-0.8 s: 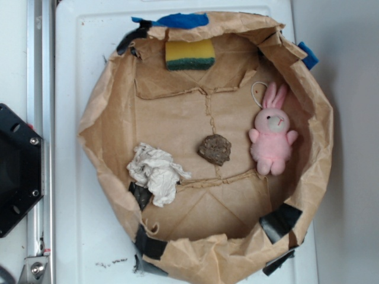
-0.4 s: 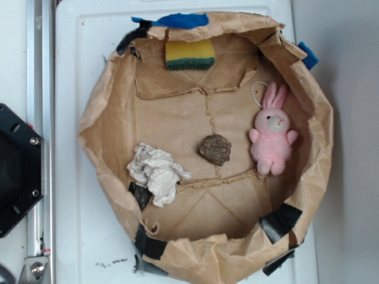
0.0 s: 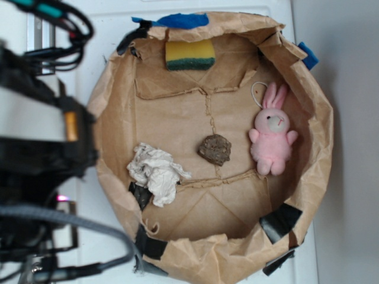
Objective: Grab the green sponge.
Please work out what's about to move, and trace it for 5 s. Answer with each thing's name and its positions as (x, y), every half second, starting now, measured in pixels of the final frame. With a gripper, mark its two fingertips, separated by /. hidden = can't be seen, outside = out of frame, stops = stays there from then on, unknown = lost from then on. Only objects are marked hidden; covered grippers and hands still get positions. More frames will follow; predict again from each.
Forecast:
robot's right gripper: (58, 121)/(64, 211) (149, 124)/(162, 200) (171, 109)/(187, 171) (174, 110)/(187, 170) (179, 107)/(193, 164) (174, 91)/(190, 144) (176, 65)/(192, 116) (178, 54)/(192, 106) (185, 48)/(199, 101) (182, 48)/(198, 100) (171, 52)/(189, 103)

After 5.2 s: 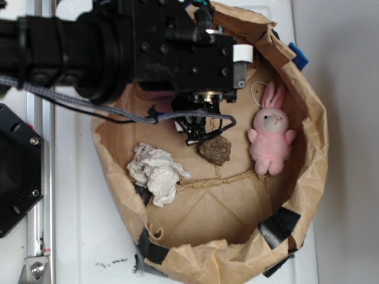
robot's right gripper: (168, 55)/(185, 106) (165, 52)/(183, 103) (161, 53)/(182, 102) (152, 52)/(173, 101) (157, 51)/(179, 99) (173, 40)/(196, 87) (176, 31)/(199, 78) (181, 32)/(202, 80) (199, 40)/(208, 82) (202, 47)/(208, 73) (198, 55)/(202, 76)

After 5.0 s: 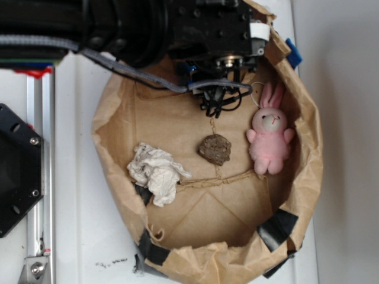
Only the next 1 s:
robot's right gripper: (198, 55)/(202, 76) (198, 86)/(203, 106) (192, 113)/(196, 134)

